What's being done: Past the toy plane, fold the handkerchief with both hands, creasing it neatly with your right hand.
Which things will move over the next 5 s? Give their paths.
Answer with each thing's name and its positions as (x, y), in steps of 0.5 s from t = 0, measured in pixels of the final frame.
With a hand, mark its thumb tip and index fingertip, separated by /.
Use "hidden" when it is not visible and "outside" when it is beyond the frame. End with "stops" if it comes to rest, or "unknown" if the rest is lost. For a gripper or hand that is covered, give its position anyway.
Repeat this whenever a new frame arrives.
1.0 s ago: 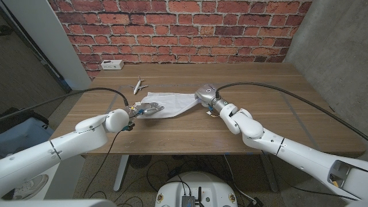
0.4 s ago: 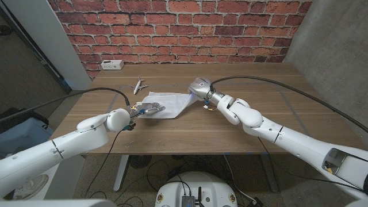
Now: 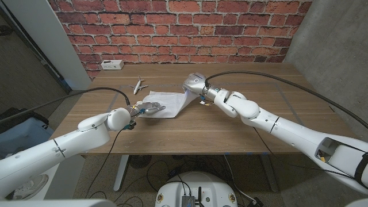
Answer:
left robot hand: (166, 107)/(160, 104) (166, 107)/(160, 104) (165, 107)/(160, 104) (165, 107)/(159, 104) (165, 107)/(159, 104) (165, 107)/(159, 104) (164, 106)/(159, 103) (164, 106)/(158, 102) (165, 104)/(158, 100) (166, 102)/(158, 98) (168, 101)/(160, 95)
right robot hand: (187, 91)/(185, 90) (180, 88)/(178, 86) (174, 87)/(172, 85) (169, 85)/(167, 83) (163, 84)/(162, 82) (158, 84)/(157, 82) (154, 85)/(152, 83) (151, 84)/(148, 81) (151, 80)/(147, 73) (151, 76)/(146, 66) (152, 73)/(147, 63)

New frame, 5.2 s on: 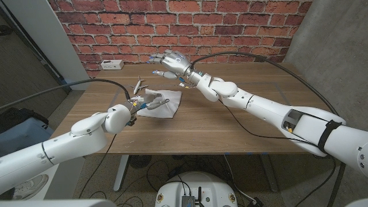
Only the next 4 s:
left robot hand: (169, 100)/(161, 94) (170, 99)/(163, 92) (168, 96)/(162, 89) (166, 93)/(160, 86) (164, 90)/(159, 83) (163, 87)/(159, 82) (162, 86)/(160, 81) stops
right robot hand: (152, 72)/(148, 62) (153, 72)/(148, 62) (158, 67)/(155, 57) (162, 61)/(161, 52) (167, 56)/(167, 48) (172, 55)/(172, 48) (178, 57)/(178, 52) (184, 59)/(184, 55) (188, 60)/(187, 57)

